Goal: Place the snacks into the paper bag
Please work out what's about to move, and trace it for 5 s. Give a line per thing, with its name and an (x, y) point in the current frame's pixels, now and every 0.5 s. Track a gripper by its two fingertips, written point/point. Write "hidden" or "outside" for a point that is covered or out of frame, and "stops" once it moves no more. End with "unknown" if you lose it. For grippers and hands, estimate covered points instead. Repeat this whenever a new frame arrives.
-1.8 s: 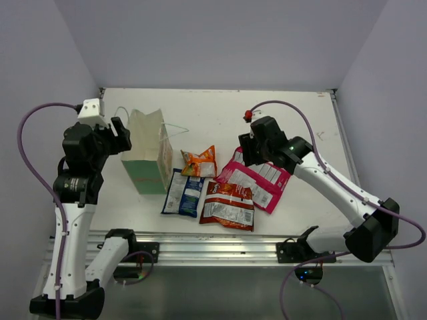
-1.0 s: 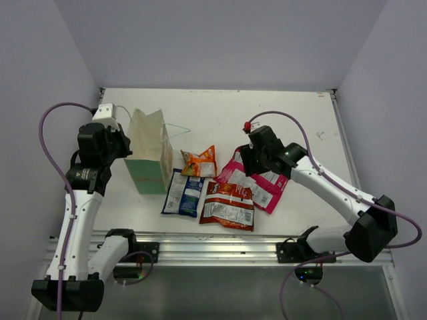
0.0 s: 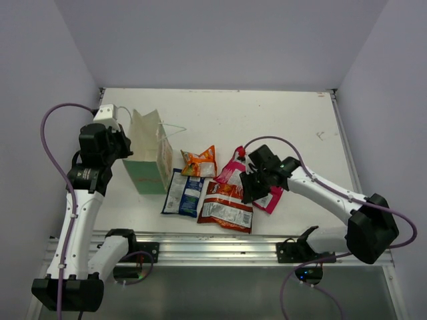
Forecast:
red chips bag: (225, 207) (234, 149) (203, 105) (183, 109) (162, 114) (143, 113) (139, 123) (143, 145) (146, 158) stops
robot's right gripper: (244, 202)/(247, 201) (236, 143)/(236, 143) (198, 97)/(198, 97) (154, 107)/(154, 107) (151, 99)/(151, 99) (146, 82)/(146, 82) (132, 102)/(132, 102) (137, 133)/(137, 133) (133, 141)/(144, 131) (228, 108)/(248, 103) (235, 148)/(250, 143)

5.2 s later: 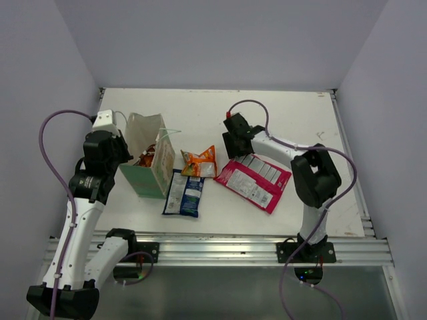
pink snack bag: (254, 180) (249, 171) (204, 79) (149, 79) (128, 86) (133, 111) (134, 131) (140, 148) (151, 135) (147, 148) (161, 147)
robot's right gripper: (234, 155)/(249, 151) (243, 157)/(243, 157) (212, 49)/(213, 49) (148, 56)/(148, 56) (130, 56)/(130, 56) (128, 94)/(128, 94) (125, 113)/(125, 114) (130, 134)/(131, 136) (157, 106)/(164, 108) (170, 129)/(179, 129) (190, 155)/(201, 153)

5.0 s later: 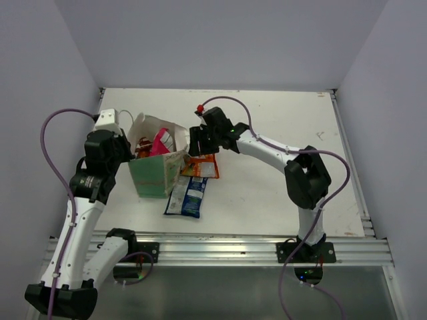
pink snack bag: (161, 147) (157, 148) (155, 148) (155, 148) (155, 148) (155, 148) (155, 148) (155, 148) (155, 148) (153, 150) (150, 152)
orange snack bag: (200, 163) (200, 163) (200, 163) (200, 163) (200, 164) (199, 164) (205, 155) (224, 129) (168, 80) (144, 132) (150, 146)
robot's right gripper: (190, 155)/(201, 153) (192, 146)/(203, 143) (195, 118)/(209, 115) (205, 142)/(219, 140) (199, 162)/(211, 159) (199, 162)/(203, 161) (204, 162)/(204, 162) (230, 128)/(230, 128) (178, 69)/(178, 69) (143, 130)/(143, 130) (153, 142)/(155, 140)

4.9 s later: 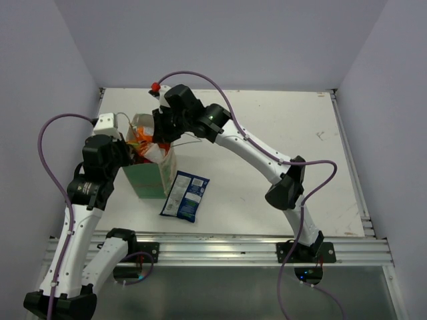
pink snack bag: (151, 152) (147, 149) (145, 149) stops
orange snack bag: (148, 144) (163, 156) (160, 156) (157, 155) stops
blue snack bag: (185, 197) (185, 197) (185, 197) (185, 198) (181, 201) (179, 204) (185, 201) (182, 202) (204, 203) (192, 124) (141, 109)
robot's right gripper: (153, 141)/(154, 140) (162, 134)/(173, 126) (208, 201)/(216, 192) (186, 203)/(195, 192) (182, 208)/(190, 198) (187, 204)/(188, 203) (185, 215)/(196, 196) (189, 202)/(189, 202) (214, 203)/(214, 203) (209, 127)/(209, 127) (150, 111)/(150, 111)

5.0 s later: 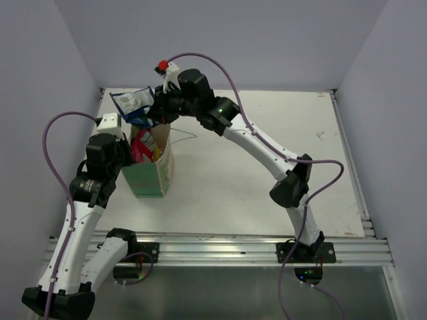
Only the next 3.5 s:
green paper bag: (148, 155) (148, 155) (149, 155) (149, 156) (149, 156) (165, 156) (196, 154) (209, 160)
pink snack bag: (143, 147) hidden (140, 151) (140, 151) (140, 151) (155, 149) (187, 148) (206, 149)
blue snack bag: (137, 108) (143, 140) (151, 144) (151, 144) (151, 143) (168, 140) (198, 134) (221, 140)
robot's left gripper: (131, 147)/(131, 147) (131, 147)/(131, 147) (131, 147)/(131, 147) (131, 147)/(131, 147) (131, 147)/(131, 147) (136, 145)/(136, 145) (166, 142)/(166, 142) (188, 146)/(188, 146)
robot's right gripper: (148, 114)/(148, 114) (148, 148)/(149, 148) (152, 131)/(163, 124) (165, 141)/(175, 135) (173, 147)/(173, 147) (185, 142)/(185, 142) (215, 133)/(215, 133) (235, 149)/(241, 147)

